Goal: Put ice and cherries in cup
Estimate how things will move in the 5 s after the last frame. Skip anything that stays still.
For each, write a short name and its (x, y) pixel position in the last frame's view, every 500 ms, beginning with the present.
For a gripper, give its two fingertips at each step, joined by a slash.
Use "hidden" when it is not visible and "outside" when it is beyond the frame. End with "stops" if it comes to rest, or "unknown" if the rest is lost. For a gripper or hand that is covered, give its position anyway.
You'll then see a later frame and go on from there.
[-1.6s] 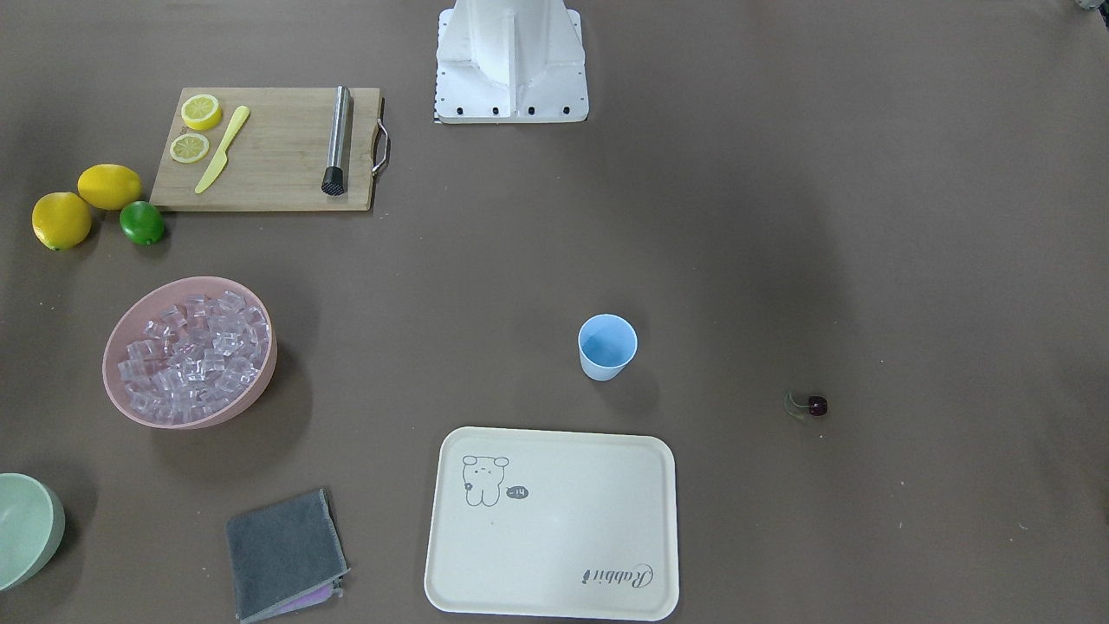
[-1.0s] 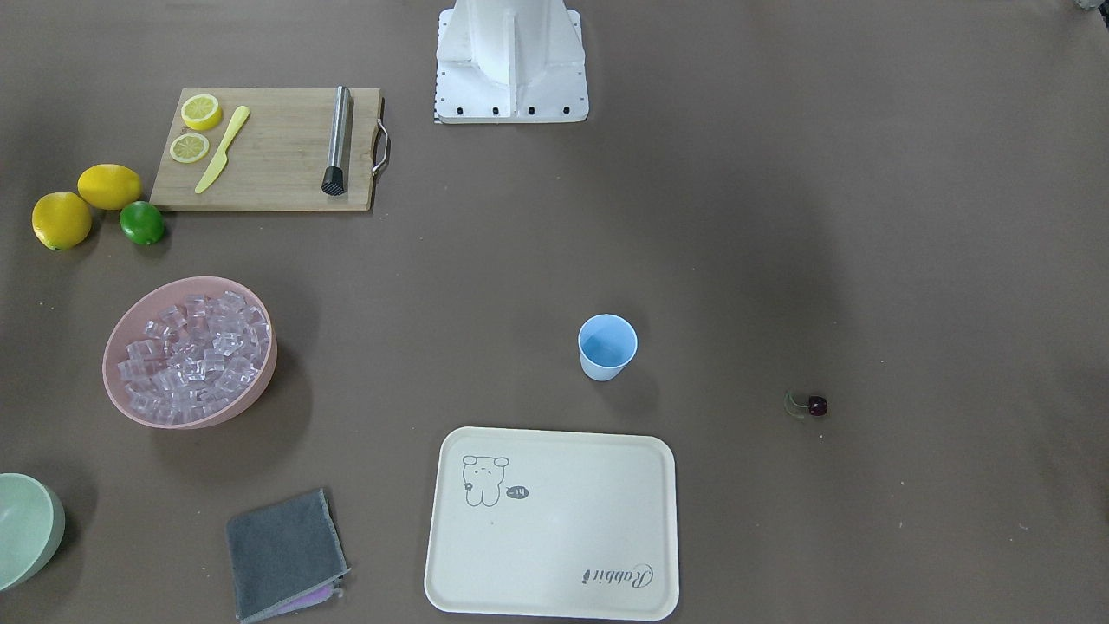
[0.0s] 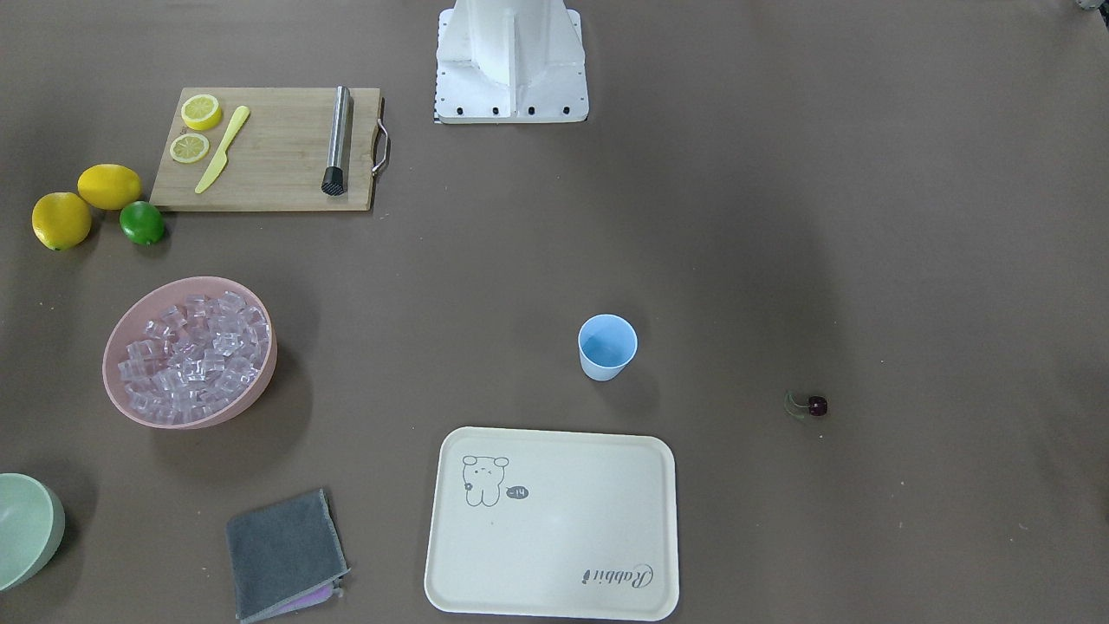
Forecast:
clear ice cube: (237, 341) (237, 341) (237, 341) (237, 341) (237, 341) (237, 341) (237, 341) (236, 342) (234, 343) (221, 348) (195, 361)
robot's right gripper: outside outside outside (56, 325)/outside (206, 322)/(140, 333) (245, 319)/(187, 330) (249, 337)/(191, 347) (249, 342)/(194, 350) (254, 341)/(202, 348) (246, 345)/(222, 348) (214, 357)/(190, 360)

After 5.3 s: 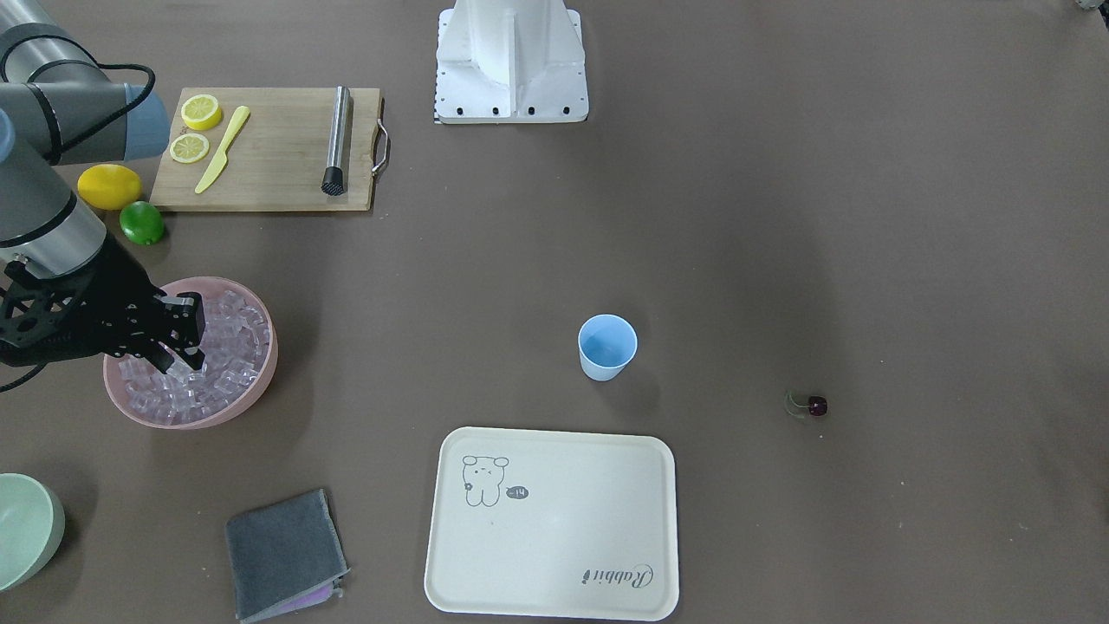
clear ice cube: (180, 367) (300, 360) (420, 353) (506, 344) (545, 335) (585, 325) (599, 331) (606, 339) (606, 348) (605, 356) (605, 362)
robot's right gripper: (201, 366)/(175, 370) (283, 386)/(253, 394) (469, 358)/(442, 369) (558, 317)/(533, 329) (586, 321)/(564, 333) (600, 322)/(578, 334) (617, 329)/(596, 341) (618, 336)/(597, 348) (622, 336)/(593, 351) (619, 330)/(556, 364) (466, 347)/(398, 380)

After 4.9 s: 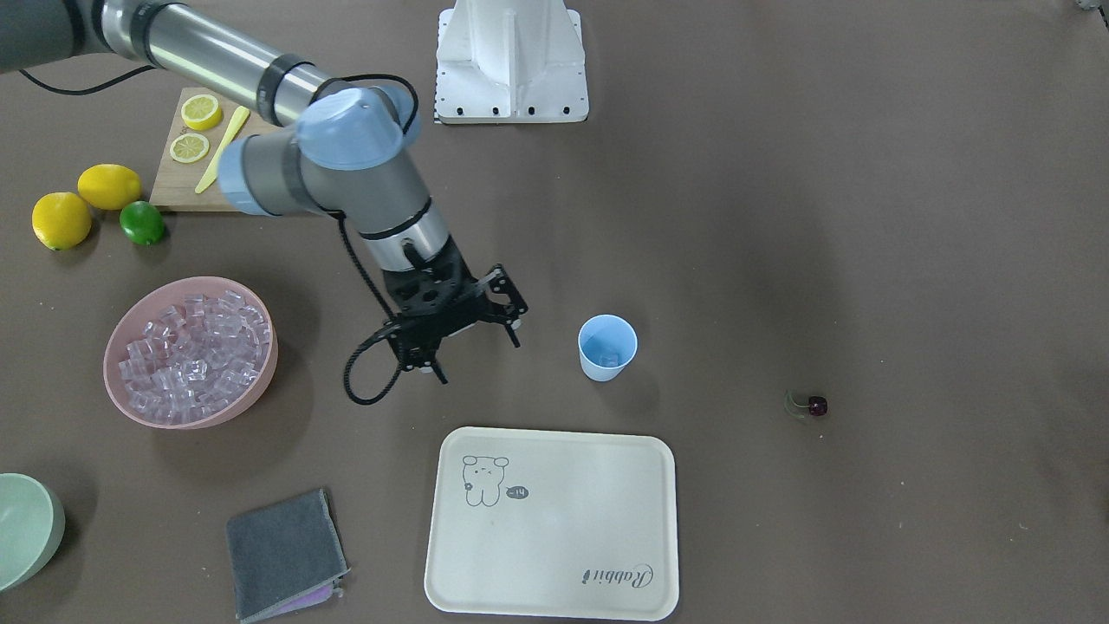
clear ice cube: (222, 328) (222, 328) (222, 328) (222, 328) (222, 328) (222, 328) (222, 328) (218, 334) (222, 349) (236, 371) (352, 363)
robot's right gripper: (514, 347)/(449, 380) (342, 340)/(265, 363) (224, 343)/(141, 348) (222, 342)/(144, 343) (236, 343)/(165, 344) (246, 339)/(189, 341) (249, 337)/(198, 338) (237, 338)/(218, 338) (200, 350)/(181, 351) (237, 375)/(215, 378) (401, 384)/(378, 389)

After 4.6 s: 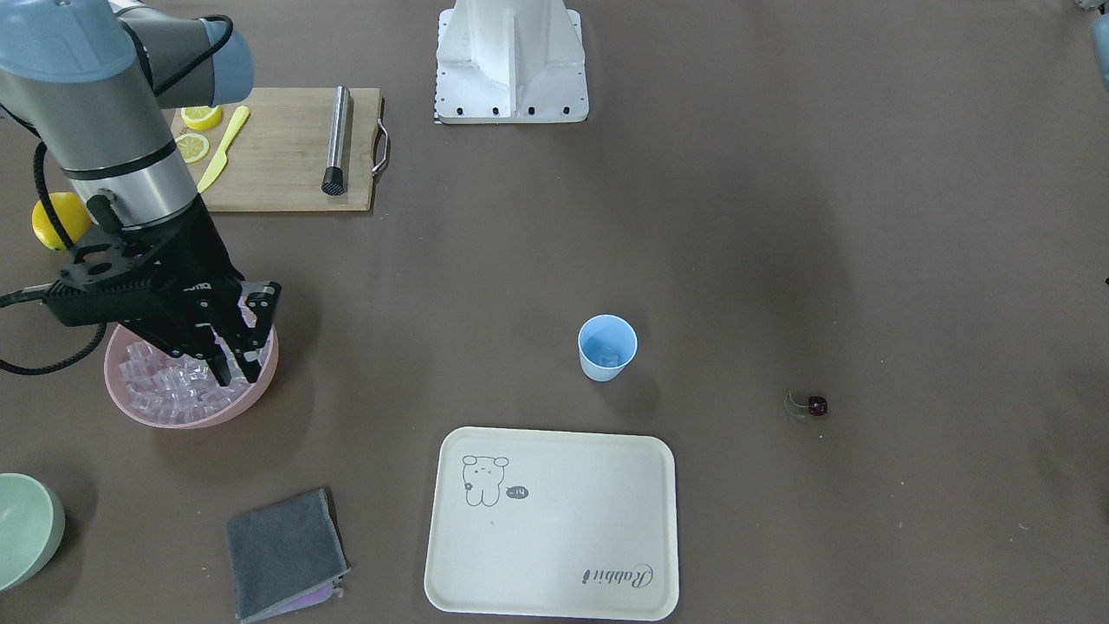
clear ice cube: (237, 374) (371, 361) (504, 348) (618, 338) (614, 348) (610, 357) stops
robot's right gripper: (254, 379)/(232, 382) (427, 381)/(405, 386) (577, 357)/(558, 364) (630, 340)/(613, 348) (626, 337)/(611, 344) (628, 336)/(600, 349) (628, 328)/(561, 360) (478, 334)/(401, 359) (312, 334)/(228, 341) (228, 339)/(149, 336) (215, 330)/(168, 328)

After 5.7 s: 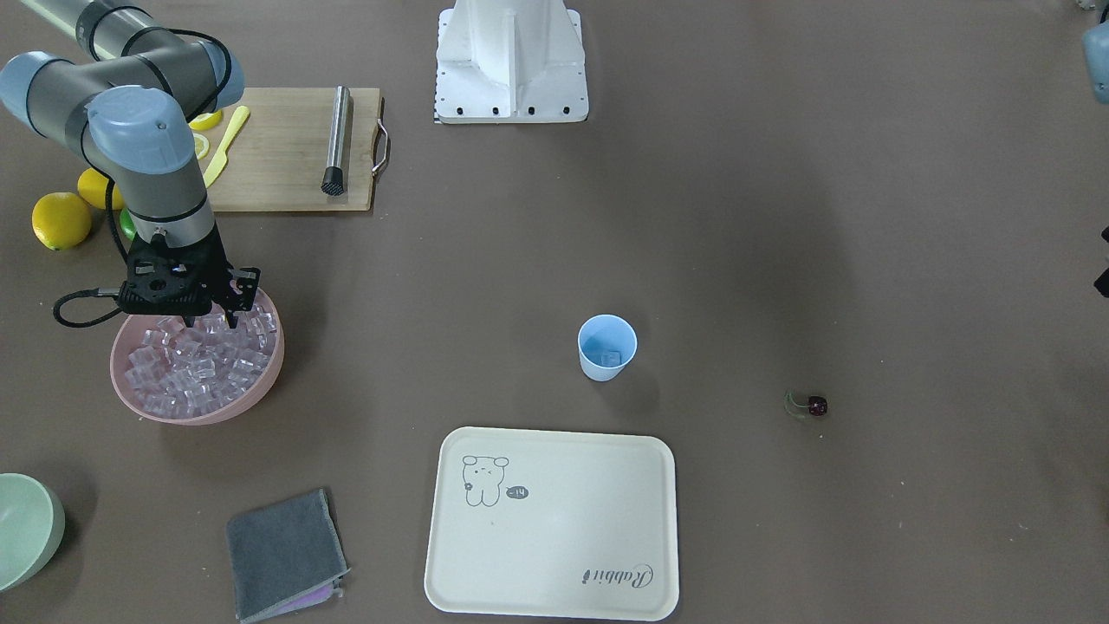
clear ice cube: (208, 324) (190, 339) (172, 354) (177, 377) (276, 382) (437, 372) (565, 364) (603, 365) (606, 361) stops
robot's left gripper: outside outside outside outside outside outside outside outside outside outside outside/(1103, 368)
robot's right gripper: (235, 324)/(195, 323) (231, 327)/(209, 327) (200, 350)/(180, 351) (178, 381)/(155, 382) (290, 403)/(265, 405) (475, 376)/(451, 380) (589, 369)/(568, 376) (617, 362)/(599, 369) (624, 338)/(607, 346) (626, 336)/(593, 352) (592, 349)/(523, 382)

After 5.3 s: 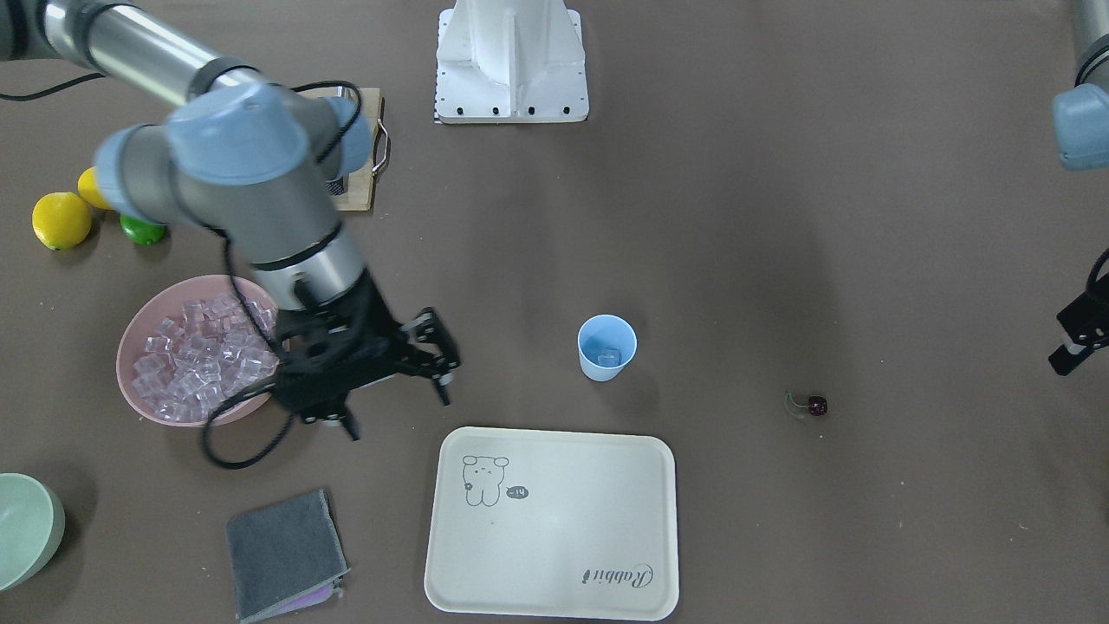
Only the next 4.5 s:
robot's left gripper: outside/(1064, 375) (1020, 397)/(939, 379) (933, 403)/(861, 387) (885, 409)/(821, 394) (863, 421)/(806, 406) (849, 422)/(800, 408) (839, 420)/(805, 410) (832, 417)/(815, 413) (827, 423)/(818, 419) (803, 416)/(792, 411)
robot's right gripper: (444, 402)/(363, 433) (139, 419)/(44, 451) outside outside outside outside outside stops

